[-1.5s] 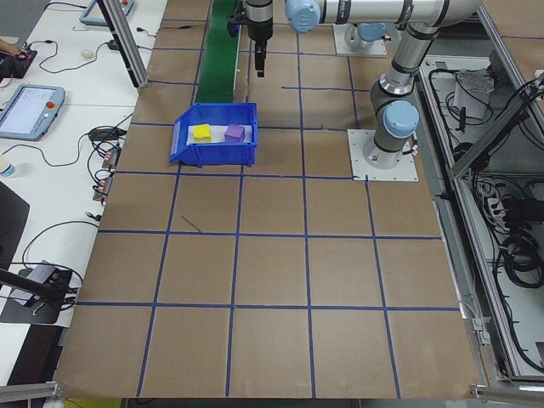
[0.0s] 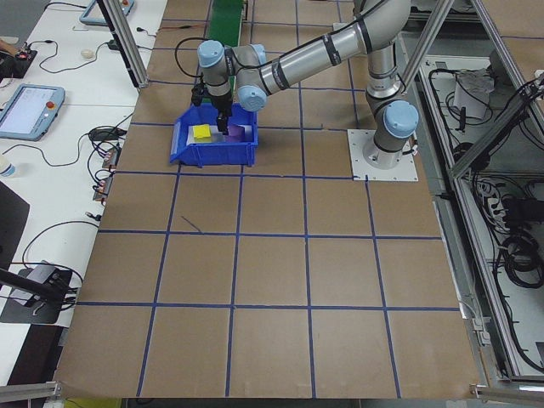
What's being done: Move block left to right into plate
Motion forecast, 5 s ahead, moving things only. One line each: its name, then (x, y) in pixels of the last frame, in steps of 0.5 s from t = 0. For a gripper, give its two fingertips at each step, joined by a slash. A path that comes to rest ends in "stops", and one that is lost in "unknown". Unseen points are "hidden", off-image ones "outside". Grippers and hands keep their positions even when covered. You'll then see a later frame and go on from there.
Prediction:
purple block: (235, 133) (235, 133) (235, 133) (235, 133) (235, 133) (231, 131) (223, 114) (213, 92) (210, 88) stops
robot's left gripper: (226, 134)/(230, 117) (228, 135)/(232, 118) (229, 134)/(232, 117) (231, 135)/(234, 118) (235, 139)/(238, 126) (235, 138)/(236, 133) (220, 122)/(221, 117) (213, 94)/(214, 89) (208, 90)/(209, 83) stops

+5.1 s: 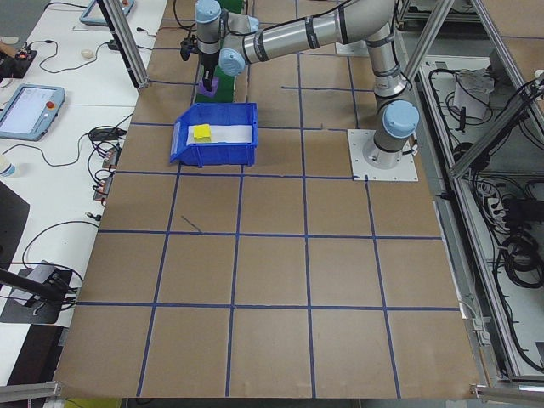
purple block: (208, 87) (211, 88) (213, 89) (216, 90) (216, 84) (217, 79) (217, 76) hidden (219, 64) hidden hidden
yellow block: (201, 133) (201, 133) (201, 133) (201, 133) (201, 133) (201, 133) (201, 133) (201, 133) (201, 133) (205, 126) (213, 107)
robot's left gripper: (209, 90)/(212, 79) (210, 91)/(212, 79) (213, 92)/(216, 80) (217, 94)/(221, 78) (213, 89)/(217, 74) (196, 105)/(198, 88) (192, 129)/(191, 111) (198, 144)/(195, 127) (200, 142)/(199, 136) (201, 133)/(201, 128) (210, 102)/(211, 96)
robot's right gripper: outside outside outside outside outside outside (230, 14)/(229, 6) (227, 22)/(227, 15) (227, 28)/(229, 21) (222, 35)/(225, 29) (218, 36)/(222, 30)

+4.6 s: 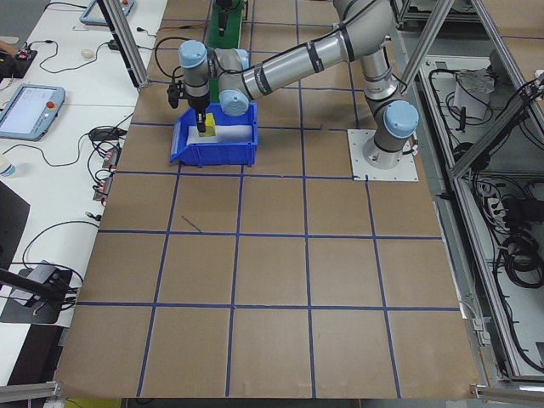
yellow block: (206, 125) (214, 105) (223, 85) (222, 84) (219, 88) (216, 91) (214, 89) (214, 84) (215, 79) (216, 74) (217, 69)
robot's left gripper: (202, 131)/(202, 126) (211, 98)/(212, 92) (221, 82)/(222, 77) (220, 88)/(222, 84) (215, 93)/(217, 88) (212, 98)/(215, 83) (209, 86)/(212, 70) (225, 67)/(228, 51) (237, 63)/(239, 48) (246, 74)/(247, 58) (248, 67)/(251, 51)
robot's right gripper: (222, 35)/(224, 29) (217, 36)/(221, 30) (214, 35)/(220, 30) (215, 37)/(223, 31) (216, 37)/(224, 32) (217, 38)/(223, 34) (225, 39)/(226, 36) (230, 12)/(230, 7) outside outside outside

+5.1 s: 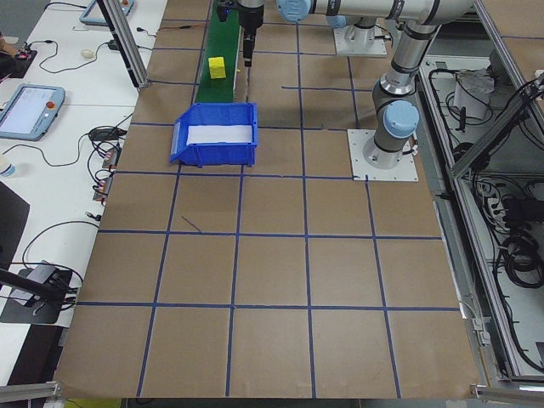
yellow block: (217, 68) (218, 63) (218, 58) (219, 53) (220, 48) (221, 44) (221, 39) (222, 35) (222, 31) (223, 28) hidden
robot's right gripper: outside outside outside outside (224, 16)/(226, 9) (220, 21)/(223, 14) (220, 22)/(224, 15) (221, 22)/(224, 15) (221, 23)/(225, 16) (226, 30)/(226, 25) (231, 21)/(229, 16)

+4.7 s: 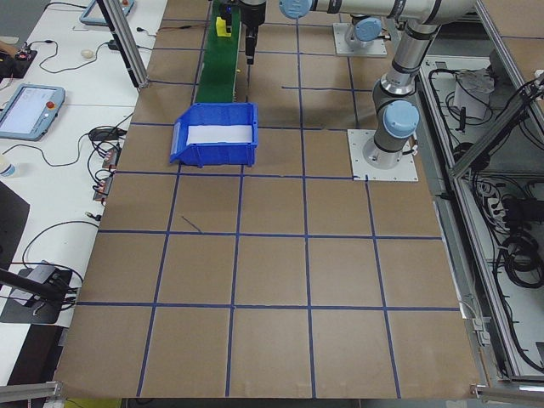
robot's right gripper: (228, 32)/(228, 28) (235, 7)/(233, 2) outside outside outside outside outside outside outside outside outside

